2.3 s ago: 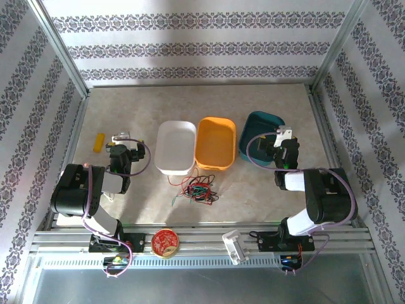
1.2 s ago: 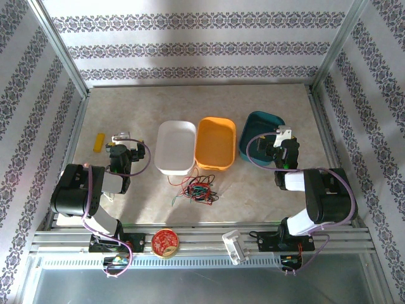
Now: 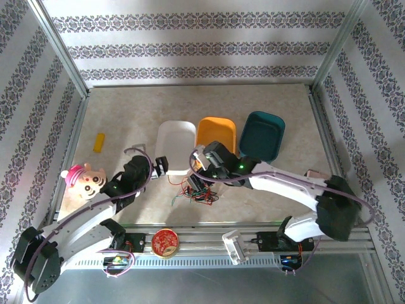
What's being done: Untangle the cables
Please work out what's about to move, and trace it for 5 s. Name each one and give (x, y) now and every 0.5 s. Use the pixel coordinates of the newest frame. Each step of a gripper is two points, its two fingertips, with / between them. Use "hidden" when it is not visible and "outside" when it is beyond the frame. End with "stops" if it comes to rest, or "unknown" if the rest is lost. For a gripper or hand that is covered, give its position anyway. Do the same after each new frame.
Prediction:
red cable: (189, 182) (191, 184) (197, 169) (213, 147) (259, 123) (289, 103) (269, 128) (263, 140) (262, 141) stops
red cable: (199, 191) (199, 191) (201, 183) (200, 180) (198, 180) (200, 181) (202, 183) stops
red cable: (200, 193) (200, 193) (201, 187) (199, 184) (197, 184) (199, 185) (201, 187) stops
green cable: (194, 192) (196, 191) (197, 187) (198, 184) (198, 184) (198, 185) stops
black cables: (201, 189) (202, 189) (201, 183) (200, 178) (199, 176) (201, 178) (204, 180) stops
robot's left gripper: (140, 162)/(162, 158) (160, 180)/(181, 186) (178, 182)/(194, 191) (189, 184)/(189, 184) (184, 185)/(184, 185) (186, 185)/(186, 185) (194, 179)/(194, 179) (195, 179)/(195, 179) (195, 179)/(195, 179) (195, 178)/(195, 178) (195, 175)/(195, 175)
robot's right gripper: (191, 178)/(204, 167) (196, 174)/(196, 174) (200, 159)/(200, 159) (218, 138)/(218, 138) (271, 113)/(271, 113) (305, 84)/(305, 84) (280, 113)/(280, 113) (275, 145)/(275, 145) (267, 133)/(276, 138) (233, 145)/(243, 145) (205, 184)/(213, 181)

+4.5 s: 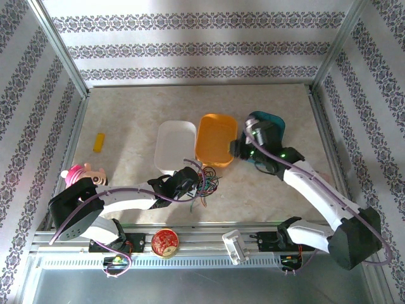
red cable: (202, 183) (202, 183) (204, 184) (205, 184) (206, 184) (204, 181) (202, 174) (203, 161) (206, 168) (206, 175) (202, 175)
red cable: (202, 187) (202, 187) (204, 189) (204, 189) (205, 189) (204, 186) (202, 179) (200, 168) (202, 176) (203, 182) (199, 182)
green cable: (201, 187) (201, 187) (202, 190) (202, 190) (203, 190) (202, 187) (201, 180) (201, 170) (205, 180) (207, 186) (202, 186)
black cables: (205, 181) (205, 181) (207, 182) (208, 182) (208, 182) (207, 181) (206, 176) (205, 169) (207, 178) (207, 184) (203, 184)
robot's left gripper: (195, 177)/(195, 177) (195, 175)/(195, 175) (187, 169)/(199, 176) (200, 172)/(208, 179) (204, 176)/(209, 180) (206, 177)/(206, 177) (202, 159)/(202, 159) (202, 135)/(202, 135) (211, 157)/(211, 157) (211, 162)/(211, 162) (205, 162)/(205, 162)
robot's right gripper: (232, 146)/(241, 146) (205, 184)/(213, 181) (211, 185)/(218, 183) (220, 174)/(227, 175) (222, 175)/(228, 176) (213, 181)/(220, 181) (215, 184)/(221, 185) (218, 184)/(224, 185) (223, 162)/(230, 160) (210, 168)/(215, 165) (204, 167)/(208, 165)

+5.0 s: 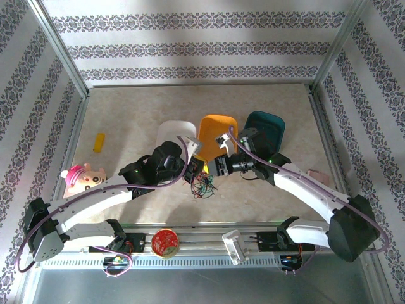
red cable: (202, 175) (205, 171) (209, 168) (215, 166) (228, 156) (261, 144) (244, 142) (226, 141) (229, 140) (244, 128) (263, 114)
red cable: (199, 182) (203, 181) (207, 180) (212, 179) (215, 177) (249, 170) (233, 176) (217, 182) (212, 180) (206, 180) (199, 181)
green cable: (202, 186) (205, 185) (210, 184) (216, 183) (216, 181) (255, 168) (237, 174) (218, 179) (214, 177) (208, 175) (202, 173)
black cables: (203, 184) (206, 183) (210, 182) (216, 181) (216, 179) (252, 170) (237, 175) (221, 181) (217, 177) (209, 177) (202, 178)
robot's left gripper: (205, 162)/(205, 162) (203, 162)/(210, 167) (192, 173)/(204, 182) (206, 183)/(206, 184) (202, 185)/(202, 185) (197, 191)/(197, 191) (202, 180)/(210, 188) (216, 166)/(227, 178) (221, 172)/(222, 174) (197, 174)/(197, 174) (192, 180)/(192, 180)
robot's right gripper: (204, 167)/(209, 165) (204, 166)/(204, 166) (212, 161)/(212, 161) (215, 158)/(215, 158) (237, 145)/(237, 145) (276, 120)/(276, 120) (268, 115)/(268, 115) (233, 122)/(233, 122) (233, 117)/(233, 117) (287, 110)/(287, 110) (290, 83)/(290, 83)

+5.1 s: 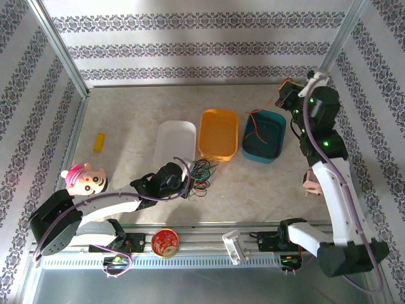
red cable: (266, 111) (265, 127) (261, 137) (265, 139) stops
red cable: (198, 181) (198, 181) (198, 181) (198, 181) (197, 181) (195, 179) (194, 179) (200, 177) (211, 177) (214, 173) (223, 161)
green cable: (201, 173) (201, 173) (201, 173) (201, 173) (201, 174) (198, 176) (197, 176) (202, 179) (211, 180) (214, 177) (221, 168)
black cables: (200, 178) (200, 178) (200, 178) (200, 178) (200, 178) (199, 177) (198, 177) (202, 180) (212, 182) stops
robot's left gripper: (193, 180)/(193, 180) (194, 180)/(194, 180) (197, 177)/(197, 177) (199, 176)/(199, 176) (194, 171)/(206, 177) (155, 155)/(174, 154) (146, 164)/(164, 160) (165, 174)/(182, 177) (196, 175)/(207, 182) (204, 178)/(215, 187) (211, 176)/(214, 178)
robot's right gripper: (286, 83)/(286, 83) (273, 116)/(273, 116) (262, 136)/(269, 140) (270, 123)/(278, 128) (211, 180)/(218, 178) (196, 181)/(202, 177) (186, 188)/(192, 182) (194, 171)/(194, 171) (203, 163)/(203, 163) (213, 155)/(213, 155) (216, 152)/(216, 152)

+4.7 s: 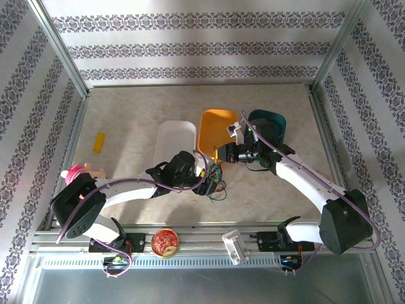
red cable: (214, 170) (230, 155) (245, 139) (261, 123) (289, 128) (290, 127) (235, 157) (237, 146) (253, 135) (251, 140) (252, 148)
green cable: (215, 175) (226, 164) (238, 153) (249, 143) (269, 148) (282, 152) (219, 176) (217, 177) (222, 173) (231, 167) (232, 168)
black cables: (215, 182) (212, 182) (210, 183) (207, 184) (199, 182) (201, 184) (202, 188) stops
robot's left gripper: (206, 175)/(216, 185) (211, 174)/(211, 174) (199, 179)/(199, 179) (193, 181)/(193, 181) (184, 185)/(184, 185) (187, 184)/(187, 184) (196, 167)/(209, 176) (192, 161)/(206, 168) (181, 161)/(198, 166) (192, 164)/(206, 171) (194, 164)/(208, 171)
robot's right gripper: (214, 155)/(214, 155) (225, 146)/(225, 146) (264, 118)/(264, 118) (282, 97)/(282, 97) (310, 98)/(310, 98) (300, 100)/(300, 100) (245, 131)/(245, 131) (244, 122)/(244, 122) (279, 86)/(279, 86) (259, 100)/(259, 100) (267, 129)/(267, 129)

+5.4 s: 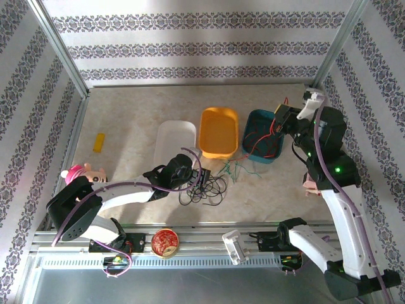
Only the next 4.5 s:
red cable: (261, 139) (259, 158) (272, 166) (280, 172) (279, 173) (280, 169) (282, 159) (308, 152) (293, 117) (273, 131)
green cable: (235, 169) (235, 169) (245, 170) (259, 173) (257, 173) (249, 171) (223, 171) (214, 172) stops
robot's left gripper: (193, 164)/(207, 171) (191, 166)/(206, 172) (192, 166)/(207, 172) (221, 163)/(233, 173) (240, 174)/(246, 181) (234, 172)/(234, 172) (208, 173)/(208, 173) (205, 174)/(205, 174) (206, 173)/(206, 173) (207, 172)/(207, 172)
robot's right gripper: (279, 106)/(279, 106) (269, 134)/(269, 134) (311, 140)/(311, 140) (305, 136)/(305, 136) (302, 138)/(302, 138) (309, 141)/(309, 141) (330, 138)/(330, 138) (333, 117)/(333, 117) (317, 71)/(317, 71) (274, 114)/(274, 114)

